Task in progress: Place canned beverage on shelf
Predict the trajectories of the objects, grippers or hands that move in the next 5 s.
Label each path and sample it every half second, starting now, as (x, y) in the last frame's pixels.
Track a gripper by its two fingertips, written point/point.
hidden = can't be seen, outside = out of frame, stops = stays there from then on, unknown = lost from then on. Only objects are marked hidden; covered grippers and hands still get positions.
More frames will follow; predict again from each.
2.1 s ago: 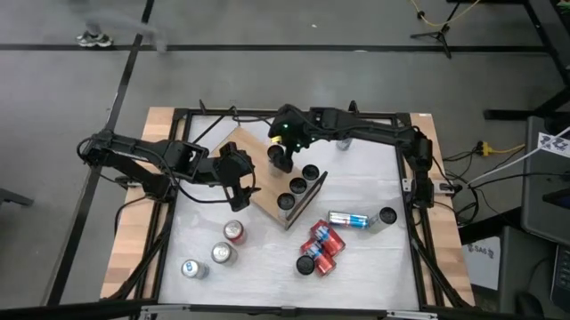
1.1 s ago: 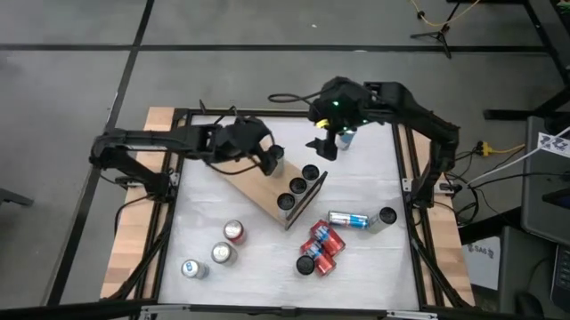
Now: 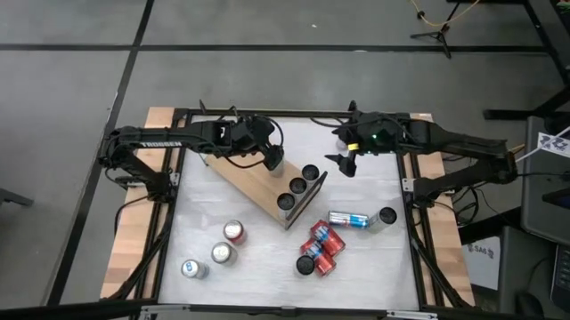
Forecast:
robot's left gripper: (269, 132)/(282, 146) (269, 131)/(282, 146) (271, 139)/(283, 155) (265, 146)/(275, 162) (260, 147)/(270, 164) (264, 149)/(274, 166) (267, 147)/(278, 163) (267, 148)/(278, 163) (270, 143)/(282, 158) (274, 138)/(286, 152) (274, 140)/(286, 155)

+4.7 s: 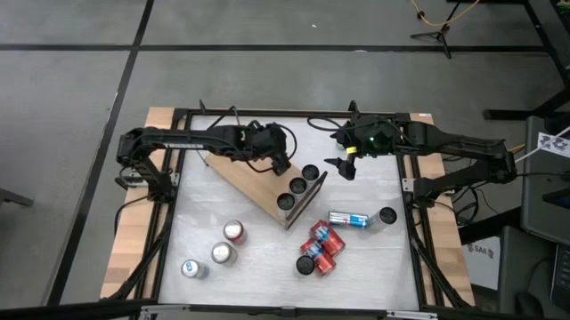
silver can with black lid: (276, 161) (276, 161) (276, 162) (276, 164) (272, 171) (270, 175) (270, 175) (271, 175) (273, 175) stops
robot's left gripper: (274, 138)/(286, 153) (275, 143)/(286, 157) (279, 148)/(285, 161) (281, 153)/(283, 167) (276, 159)/(275, 173) (274, 170)/(268, 184) (275, 178)/(267, 191) (278, 175)/(269, 190) (282, 172)/(273, 188) (280, 165)/(275, 182) (281, 161)/(279, 178)

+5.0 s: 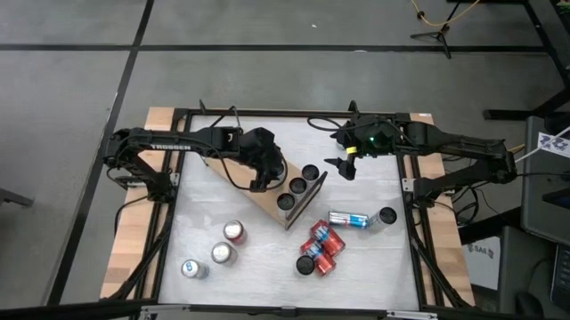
robot's left gripper: (281, 161)/(279, 178) (281, 161)/(279, 178) (281, 161)/(279, 178) (281, 161)/(279, 179) (281, 161)/(279, 179) (281, 155)/(282, 179) (286, 147)/(291, 170) (279, 142)/(294, 158) (260, 144)/(279, 154) (264, 154)/(283, 164) (268, 158)/(287, 169)

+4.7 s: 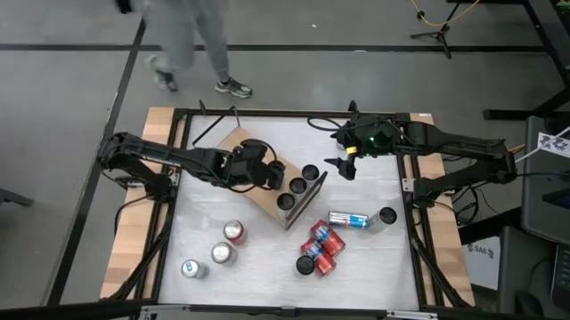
silver can with black lid: (276, 174) (277, 174) (277, 174) (278, 175) (279, 176) (279, 176) (280, 176) (281, 177) (284, 174) (287, 168) (289, 167)
robot's left gripper: (266, 156)/(285, 167) (269, 160)/(289, 171) (270, 160)/(289, 172) (270, 161)/(290, 174) (270, 161)/(289, 174) (271, 164)/(287, 174) (274, 166)/(285, 175) (275, 165)/(284, 177) (282, 160)/(289, 173) (292, 155)/(293, 170) (294, 156)/(294, 170)

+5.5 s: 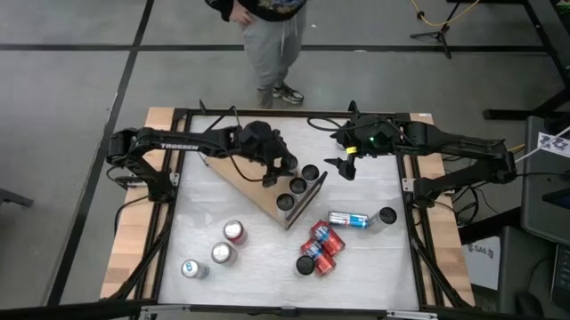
robot's left gripper: (294, 159)/(293, 173) (295, 161)/(295, 175) (295, 161)/(295, 175) (296, 159)/(295, 176) (293, 154)/(293, 174) (280, 146)/(280, 166) (267, 153)/(265, 174) (267, 161)/(265, 182) stops
robot's right gripper: (325, 160)/(331, 137) (325, 160)/(331, 137) (325, 160)/(331, 138) (325, 160)/(331, 137) (325, 160)/(331, 137) (325, 160)/(331, 138) (325, 160)/(331, 137) (325, 167)/(329, 145) (362, 188)/(363, 166) (379, 217)/(374, 194) (390, 224)/(381, 201)

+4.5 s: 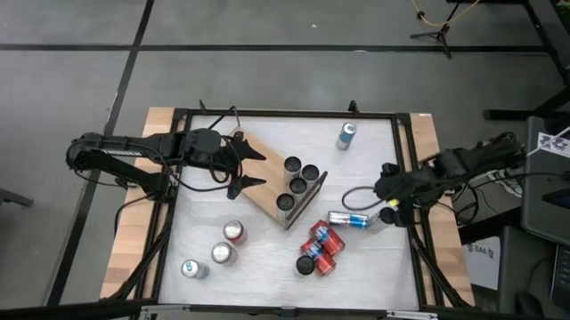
robot's right gripper: (379, 217)/(374, 194) (390, 224)/(381, 201) (393, 229)/(382, 207) (393, 229)/(382, 207) (388, 233)/(377, 211) (380, 239)/(369, 217) (383, 238)/(370, 216) (392, 229)/(376, 210) (390, 229)/(374, 211) (387, 226)/(377, 214) (389, 229)/(378, 217)

